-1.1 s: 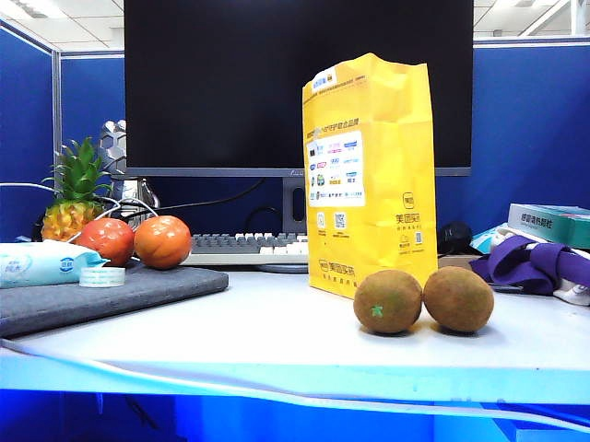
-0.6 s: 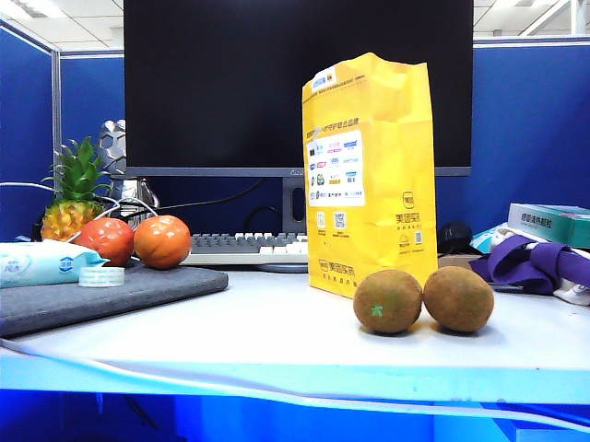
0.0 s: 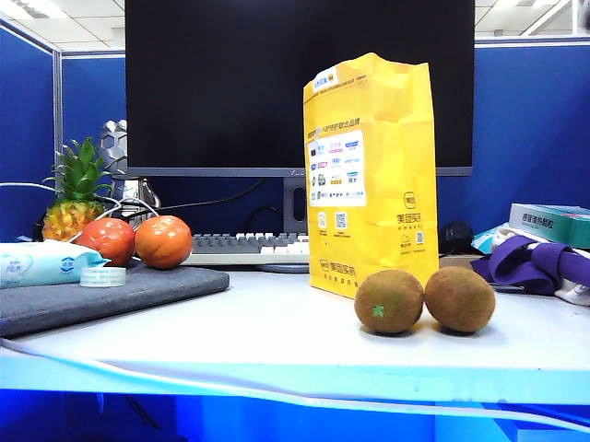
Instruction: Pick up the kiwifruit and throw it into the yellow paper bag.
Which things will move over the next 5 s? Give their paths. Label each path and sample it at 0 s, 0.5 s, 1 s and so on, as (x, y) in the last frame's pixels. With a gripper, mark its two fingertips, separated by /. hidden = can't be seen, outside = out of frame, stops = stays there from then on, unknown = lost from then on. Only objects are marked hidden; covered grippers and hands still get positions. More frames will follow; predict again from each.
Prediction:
brown kiwifruit: (458, 299) (458, 299) (458, 299) (458, 299) (459, 299) (465, 266) (467, 224) hidden (374, 0) hidden hidden
robot's left gripper: outside (17, 56)/(78, 22) (78, 86)/(132, 39) (183, 89)/(223, 11) (194, 84)/(235, 5) (193, 83)/(236, 6) (185, 56)/(236, 9) (177, 32)/outside (176, 32)/outside (167, 23)/(223, 1) outside
robot's right gripper: (588, 14)/outside (472, 132)/(539, 138) (454, 212)/(514, 228) (451, 276)/(510, 292) (436, 286)/(492, 300) (450, 305)/(488, 312) (443, 179)/(477, 193) outside outside outside/(399, 9) outside

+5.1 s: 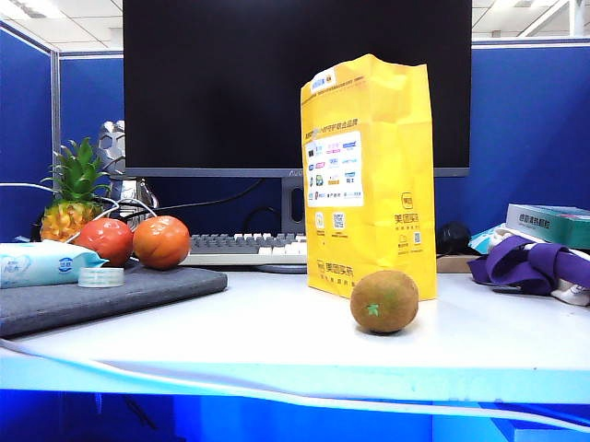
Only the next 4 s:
robot's right gripper: outside outside (588, 7)/outside (588, 66)/outside outside outside stops

